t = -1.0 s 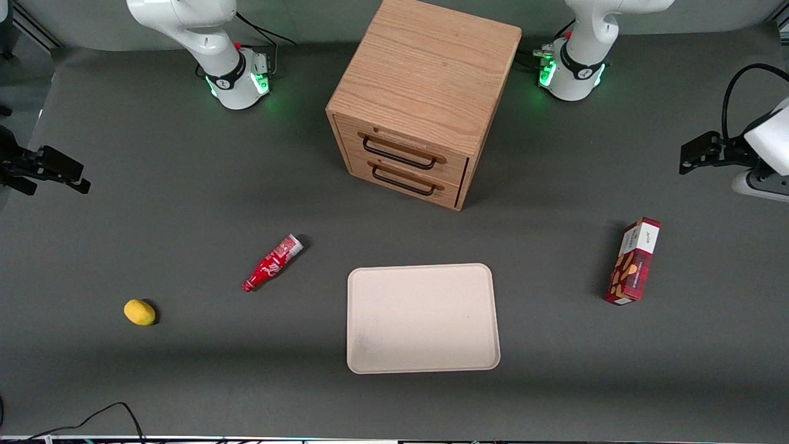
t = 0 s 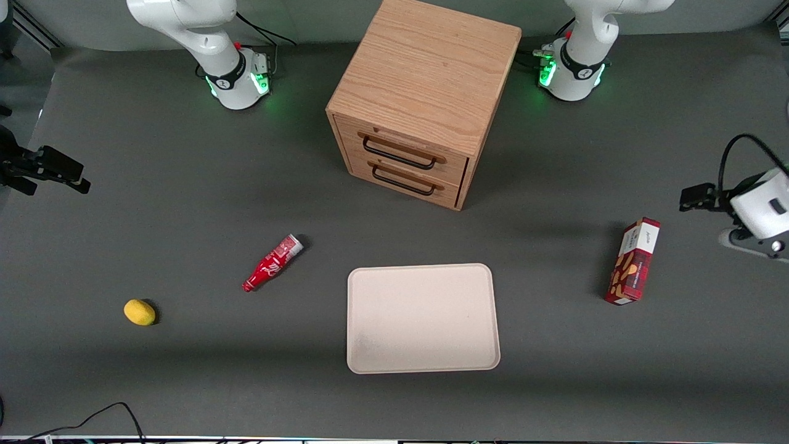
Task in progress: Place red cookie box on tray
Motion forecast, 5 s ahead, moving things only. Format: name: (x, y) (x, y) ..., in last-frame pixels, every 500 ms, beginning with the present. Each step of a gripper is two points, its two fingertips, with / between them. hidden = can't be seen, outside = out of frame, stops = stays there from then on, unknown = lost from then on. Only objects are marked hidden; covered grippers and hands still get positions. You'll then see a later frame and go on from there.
red cookie box: (632, 261) (632, 261) (632, 261) (632, 261) (632, 261) (632, 261) (632, 261) (638, 251) (674, 212) (675, 197) (624, 222)
gripper: (682, 208)/(732, 220) (654, 233)/(697, 243) (634, 245)/(673, 256) (623, 254)/(661, 265) (619, 259)/(655, 269) (621, 260)/(649, 268) (627, 263)/(639, 267) (630, 256)/(643, 260) (666, 215)/(681, 221) (687, 193)/(703, 199) (582, 224)/(598, 226)

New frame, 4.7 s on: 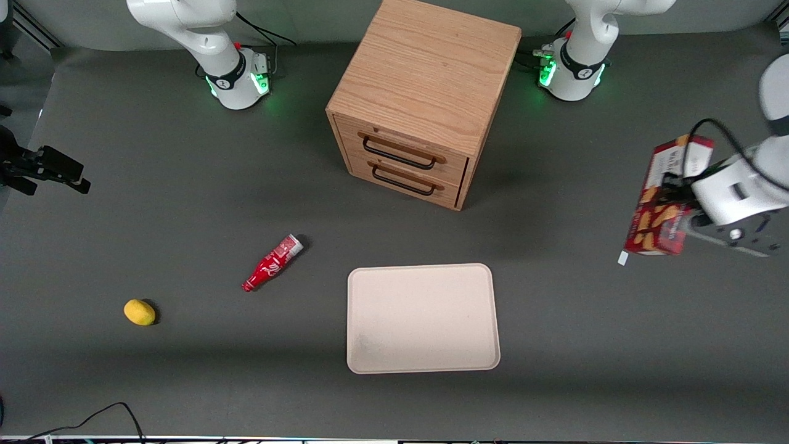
red cookie box: (668, 197) (605, 234) (541, 270) (480, 305) (479, 310) stops
gripper: (662, 200)/(678, 205) (549, 239)/(564, 241) (477, 285)/(490, 284) (473, 309)/(486, 309) (473, 319)/(486, 318) (468, 320)/(490, 319) (461, 320)/(497, 319) (467, 303)/(506, 301) (521, 276)/(566, 278) (612, 213)/(663, 216) (685, 166)/(740, 173)

